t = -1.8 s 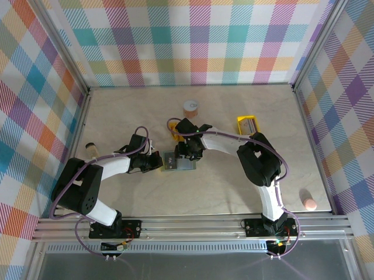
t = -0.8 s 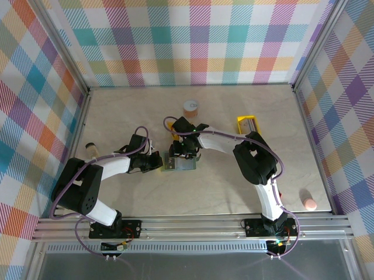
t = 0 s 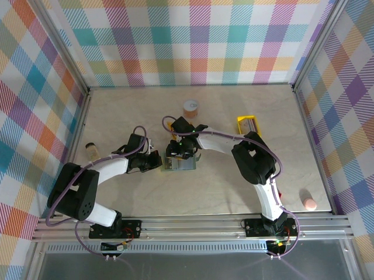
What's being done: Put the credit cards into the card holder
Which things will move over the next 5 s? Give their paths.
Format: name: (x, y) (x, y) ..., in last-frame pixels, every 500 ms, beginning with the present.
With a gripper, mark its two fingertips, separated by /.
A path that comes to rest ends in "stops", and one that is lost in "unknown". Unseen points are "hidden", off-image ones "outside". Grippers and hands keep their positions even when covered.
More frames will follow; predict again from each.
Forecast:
robot's left gripper: (161, 162)/(161, 162) (157, 163)/(157, 163) (153, 163)/(153, 163) (157, 157)/(161, 155) (167, 146)/(176, 141) (173, 140)/(181, 136) stops
robot's right gripper: (169, 157)/(176, 157) (165, 156)/(172, 157) (156, 149)/(162, 149) (203, 131)/(211, 134) (248, 117)/(258, 120) (242, 125)/(252, 124) (246, 130)/(255, 127) (247, 131)/(254, 128) (248, 129)/(254, 127) (249, 128)/(254, 126) (249, 126)/(251, 125)

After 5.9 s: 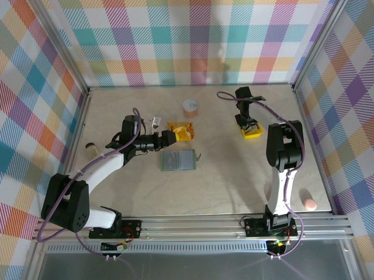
pale pink patterned card: (247, 126) (247, 126) (248, 126) (249, 125) (249, 124) (249, 122) (248, 117) (243, 112) (234, 113) (222, 117) (213, 119)
robot's left gripper: (172, 142)/(179, 139) (172, 142)/(179, 139) (172, 143)/(179, 140) (171, 143)/(179, 140) (171, 144)/(179, 141) (171, 143)/(179, 141) (171, 142)/(178, 140) (176, 140)/(181, 136) (184, 132)/(185, 128) (189, 130)/(189, 128) (189, 129)/(189, 126)
robot's right gripper: (248, 125)/(251, 124) (246, 126)/(254, 122) (249, 126)/(257, 122) (251, 125)/(255, 123) (253, 122)/(255, 121) (251, 121)/(251, 121) (250, 112)/(250, 112) (249, 111)/(249, 111) (241, 116)/(241, 116) (229, 121)/(229, 121) (222, 123)/(222, 123)

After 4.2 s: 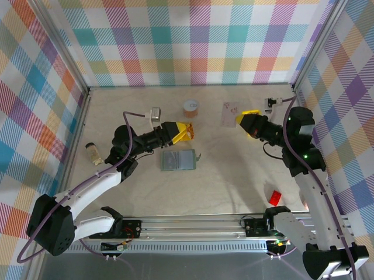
pale pink patterned card: (230, 114) (218, 118) (211, 120) (201, 124) (197, 125) (196, 125) (195, 127) (195, 136) (193, 149) (188, 157) (184, 158)
robot's left gripper: (186, 130)/(186, 127) (189, 130)/(188, 127) (189, 128)/(188, 126) (190, 129)/(190, 127) (191, 129)/(191, 129) (191, 129)/(191, 129) (190, 129)/(190, 129) (177, 134)/(180, 130) (166, 155)/(174, 146) (161, 162)/(170, 155) (161, 165)/(167, 161)
robot's right gripper: (237, 118)/(238, 118) (225, 122)/(226, 122) (219, 123)/(220, 123) (210, 126)/(210, 126) (205, 128)/(205, 128) (205, 126)/(207, 127) (202, 128)/(202, 129) (202, 134)/(202, 134) (197, 150)/(197, 150) (191, 158)/(191, 158) (186, 160)/(186, 160)

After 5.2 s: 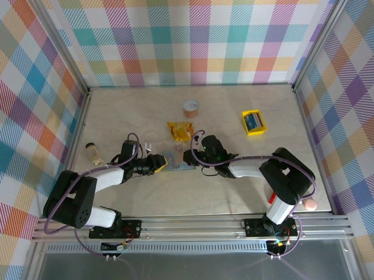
pale pink patterned card: (181, 155) (183, 155) (183, 157) (183, 159) (182, 159) (181, 159) (181, 159) (179, 159) (176, 159) (173, 159) (171, 160)
robot's right gripper: (184, 156)/(184, 156) (185, 155)/(185, 155) (185, 157)/(185, 157) (185, 158)/(185, 158) (185, 159)/(186, 159) (184, 158)/(184, 158) (182, 159)/(183, 159) (181, 159)/(182, 159) (179, 160)/(179, 160) (176, 161)/(176, 161) (175, 161)/(175, 161)

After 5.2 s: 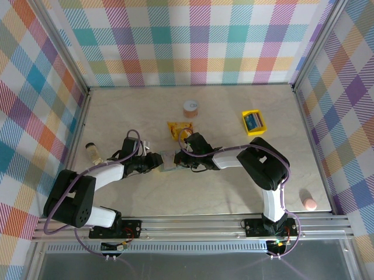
robot's right gripper: (175, 162)/(175, 162) (175, 162)/(175, 162) (174, 162)/(175, 162) (173, 162)/(173, 162) (172, 163)/(175, 163) (175, 160)/(180, 160) (172, 158)/(179, 158) (171, 160)/(178, 160) (169, 161)/(176, 161) (173, 160)/(182, 160) (183, 156)/(192, 156)

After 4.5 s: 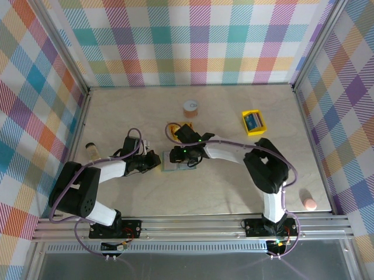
robot's right gripper: (173, 160)/(181, 160) (183, 156)/(192, 156) (184, 160)/(194, 159) (185, 161)/(195, 160) (183, 160)/(194, 159) (183, 162)/(192, 162) (179, 160)/(188, 160) (180, 159)/(188, 159) (182, 158)/(191, 158) (183, 160)/(193, 160) (183, 161)/(193, 161)

